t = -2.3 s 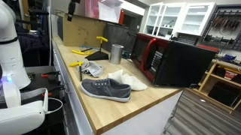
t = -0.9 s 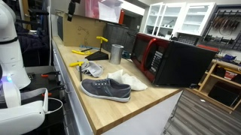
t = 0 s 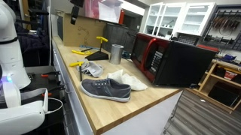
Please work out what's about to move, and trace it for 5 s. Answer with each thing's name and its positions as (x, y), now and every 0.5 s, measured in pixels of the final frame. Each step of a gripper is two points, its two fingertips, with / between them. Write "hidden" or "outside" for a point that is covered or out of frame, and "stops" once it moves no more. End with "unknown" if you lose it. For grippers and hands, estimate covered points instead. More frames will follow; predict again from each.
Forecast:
gripper: (74, 25)/(73, 24) (84, 34)/(82, 34) (84, 36)/(83, 36) (88, 36)/(85, 36) (84, 43)/(82, 41) (79, 51)/(79, 49) (81, 56)/(80, 53) (80, 61)/(80, 58) (81, 64)/(81, 61) (84, 63)/(83, 60) (82, 65)/(82, 62)

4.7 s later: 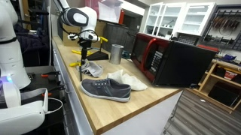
yellow T-handle hex key: (78, 69) (77, 69) (77, 69) (77, 69) (77, 69) (78, 69) (78, 67) (80, 59) (84, 52) (90, 44) (97, 35)
gripper: (83, 64)/(83, 61) (81, 64)/(81, 61) (78, 59)/(78, 56) (78, 59)/(78, 56) (77, 65)/(77, 61) (77, 67)/(76, 65) (77, 65)/(77, 64) (79, 54)/(79, 54) (82, 47)/(82, 46) (88, 37)/(88, 37) (96, 28)/(96, 27)

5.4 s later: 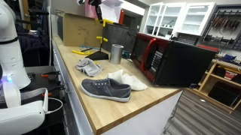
yellow T-handle hex key: (104, 28) (106, 29) (109, 29) (108, 29) (113, 22) (118, 21) (121, 24) (123, 28) (122, 30) (119, 31) (121, 35)
gripper: (102, 23)/(102, 22) (108, 22)/(108, 20) (108, 23)/(107, 22) (107, 24)/(107, 22) (111, 16)/(110, 14) (117, 15)/(116, 13) (119, 19)/(119, 17) (122, 22)/(122, 21) (121, 24)/(121, 23) (119, 25)/(119, 23) (121, 28)/(121, 27)

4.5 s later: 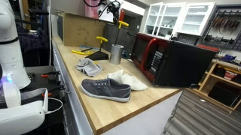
yellow T-handle hex key: (119, 31) (121, 35) (122, 40) (119, 46) (119, 48) stops
gripper: (119, 25)/(119, 23) (121, 29)/(122, 27) (122, 35)/(122, 33) (120, 41)/(120, 39) (119, 41)/(120, 38) (121, 28)/(120, 22) (112, 18)/(112, 13) (110, 17)/(110, 13) (110, 18)/(110, 13) (110, 20)/(111, 15) (113, 23)/(113, 18)

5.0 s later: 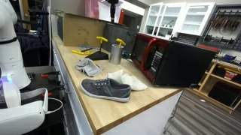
gripper: (113, 23)/(113, 18) (113, 22)/(113, 18) (115, 26)/(115, 21) (120, 31)/(119, 26) (120, 33)/(119, 30) (122, 35)/(120, 33) (123, 40)/(120, 37) (122, 42)/(119, 39) (122, 43)/(119, 41) (122, 43)/(121, 42) (123, 40)/(122, 39)

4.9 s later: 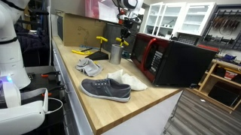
yellow T-handle hex key: (120, 48) (123, 37) (123, 29) (121, 27) (119, 25) (116, 30) (112, 35) (110, 36) (107, 37) (105, 38) (105, 38)
gripper: (122, 42)/(121, 41) (125, 30)/(124, 29) (124, 23)/(123, 22) (123, 21)/(123, 20) (119, 16)/(119, 15) (117, 23)/(117, 22) (113, 28)/(114, 27) (109, 31)/(110, 30) (106, 30)/(107, 29) (105, 32)/(106, 31) (104, 32)/(105, 31)

